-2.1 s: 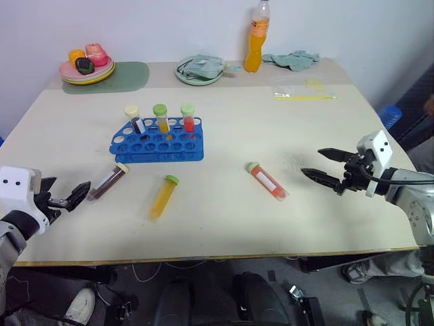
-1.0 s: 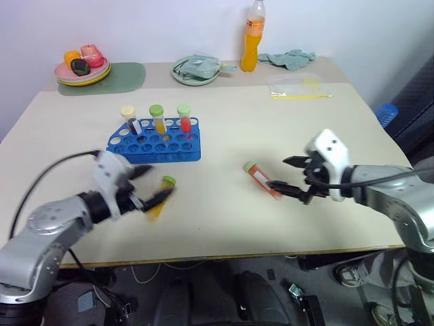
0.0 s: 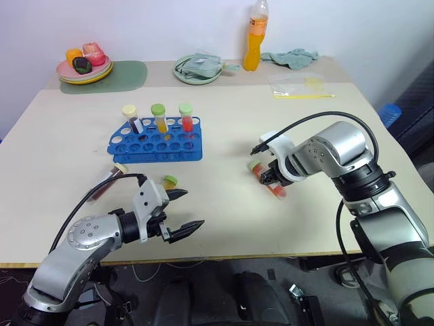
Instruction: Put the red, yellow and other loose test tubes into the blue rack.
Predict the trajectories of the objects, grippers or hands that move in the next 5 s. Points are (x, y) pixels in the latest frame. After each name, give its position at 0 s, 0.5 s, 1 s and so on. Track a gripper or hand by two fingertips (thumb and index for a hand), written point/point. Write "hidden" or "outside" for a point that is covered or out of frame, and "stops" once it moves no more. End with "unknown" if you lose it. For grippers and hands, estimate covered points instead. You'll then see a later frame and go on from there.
red test tube with pale green cap: (267, 180) (204, 138) (175, 126) (177, 127) (180, 126) (183, 127) (187, 133) (189, 139) (184, 139) (190, 139) (189, 139)
yellow test tube with green cap: (162, 198) (160, 198) (162, 198) (162, 198) (162, 198) (162, 198) (162, 198) (162, 198) (157, 200) (159, 194) (147, 167)
left gripper: (188, 192)/(205, 221) (144, 159)/(171, 175) (125, 150)/(154, 163) (130, 154)/(159, 167) (134, 154)/(163, 167) (135, 154)/(164, 167) (136, 155)/(164, 169) (140, 160)/(168, 176) (150, 180)/(176, 196) (152, 187)/(167, 197) (140, 163)/(153, 168)
right gripper: (270, 168)/(260, 181) (208, 133)/(196, 143) (182, 124)/(168, 131) (182, 122)/(169, 129) (186, 121)/(173, 128) (188, 122)/(175, 128) (192, 126)/(178, 134) (196, 135)/(184, 159) (220, 164)/(219, 197) (219, 171)/(216, 204) (214, 169)/(208, 200)

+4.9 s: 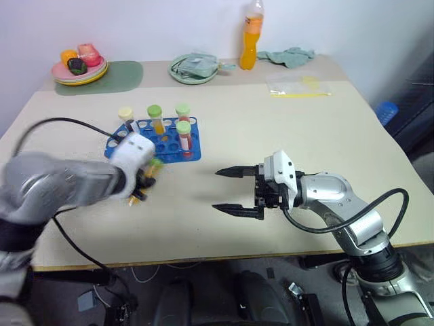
red test tube with pale green cap: (186, 139) (199, 137) (194, 138) (194, 138) (196, 138) (193, 138) (190, 138) (189, 138) (185, 138) (199, 137) (196, 138)
yellow test tube with green cap: (145, 182) (153, 109) (173, 125) (170, 126) (168, 128) (166, 136) (161, 139) (161, 139) (157, 140) (171, 138) (168, 139)
dark brown test tube with cream cap: hidden (115, 177) (111, 180) (111, 180) (113, 179) (110, 180) (106, 181) (106, 181) (68, 182) (103, 97) (128, 118)
black and red screwdriver: hidden (397, 54) (321, 69) (321, 69) (324, 69) (321, 68) (317, 67) (317, 67) (311, 65) (328, 71) (323, 71)
left gripper: (139, 178)/(151, 183) (146, 103)/(162, 105) (165, 119)/(182, 121) (162, 120)/(178, 122) (160, 121)/(176, 123) (128, 141)/(151, 146) (89, 162)/(115, 173) (97, 179)/(108, 190) (60, 179)/(74, 190) (99, 102)/(117, 100) (122, 119)/(138, 119)
right gripper: (216, 173)/(212, 206) (208, 154)/(195, 178) (210, 149)/(196, 172) (211, 152)/(197, 175) (210, 153)/(197, 177) (208, 153)/(197, 179) (205, 152)/(197, 182) (204, 157)/(195, 186) (206, 158)/(197, 187) (200, 154)/(190, 183) (201, 153)/(190, 182)
human hand: outside (406, 61)/(404, 48) (331, 71)/(326, 61) outside outside outside outside outside outside outside outside

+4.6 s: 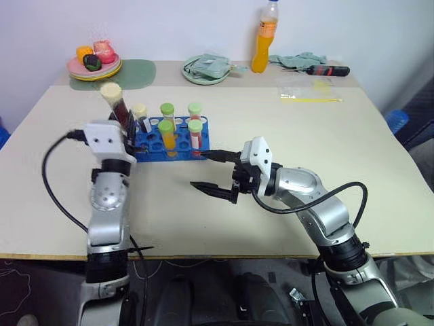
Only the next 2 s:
dark brown test tube with cream cap: (119, 110) (130, 120) (139, 128) (139, 132) (140, 139)
left gripper: (114, 111)/(130, 110) (124, 121)/(140, 122) (133, 129)/(148, 131) (129, 131)/(148, 134) (117, 132)/(151, 137)

